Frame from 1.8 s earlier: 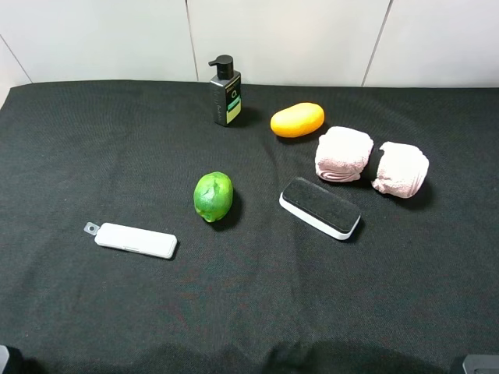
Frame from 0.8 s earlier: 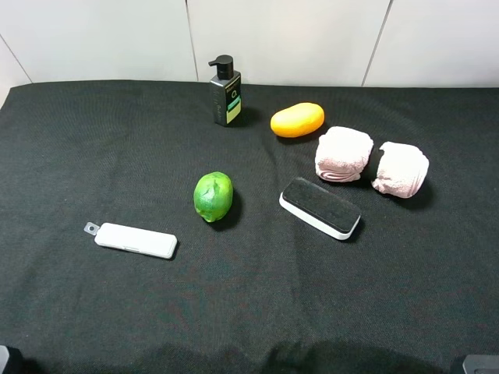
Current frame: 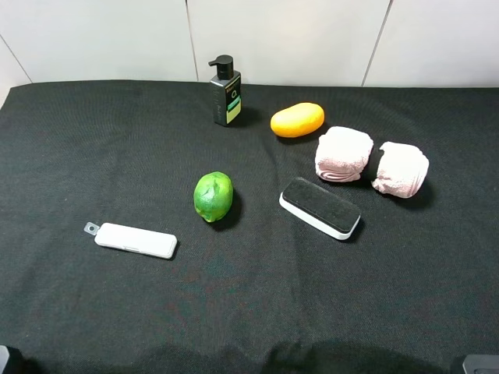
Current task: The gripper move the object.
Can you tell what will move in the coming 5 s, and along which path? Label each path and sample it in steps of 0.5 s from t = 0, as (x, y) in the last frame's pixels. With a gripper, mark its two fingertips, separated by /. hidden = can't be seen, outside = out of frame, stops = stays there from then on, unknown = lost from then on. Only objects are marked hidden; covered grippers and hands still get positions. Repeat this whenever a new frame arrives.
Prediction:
black robot gripper: outside outside (462, 167)/(497, 181) (427, 182)/(467, 197) (395, 200)/(433, 212) (359, 213)/(391, 221) (338, 218)/(366, 221) (326, 221)/(352, 221) (314, 224)/(338, 219) (306, 232)/(331, 215) (304, 233)/(329, 211)

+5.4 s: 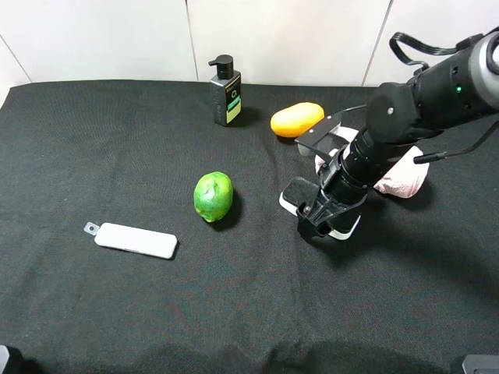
black and white board eraser: (320, 208) (320, 208) (319, 209) (316, 206) (314, 195) (313, 183) (312, 160) (311, 112) (330, 88) (355, 67) (374, 48)
black robot gripper: (303, 235)/(329, 207) (302, 233)/(328, 205) (303, 231)/(328, 204) (306, 224)/(328, 198) (305, 213)/(326, 186) (303, 201)/(325, 174) (302, 178)/(323, 150) (301, 130)/(323, 102) (318, 107)/(341, 79) (343, 85)/(367, 59) (361, 67)/(386, 40)

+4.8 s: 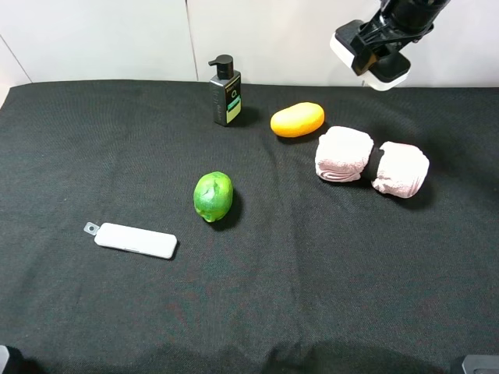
black and white board eraser: (370, 55) (378, 41) (362, 60) (360, 89) (359, 105) (358, 119) stops
black robot gripper: (357, 73)/(382, 47) (365, 60)/(390, 33) (351, 76)/(375, 51) (349, 102)/(373, 81) (348, 117)/(372, 97) (348, 130)/(371, 111) (347, 131)/(370, 113) (347, 132)/(371, 114) (344, 131)/(374, 112) (343, 128)/(378, 108) (345, 114)/(382, 96)

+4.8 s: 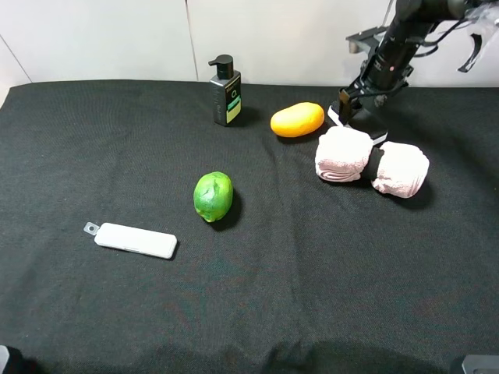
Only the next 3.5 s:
black robot gripper: (343, 122)/(379, 104) (352, 96)/(390, 80) (432, 68)/(459, 53) outside outside outside outside outside

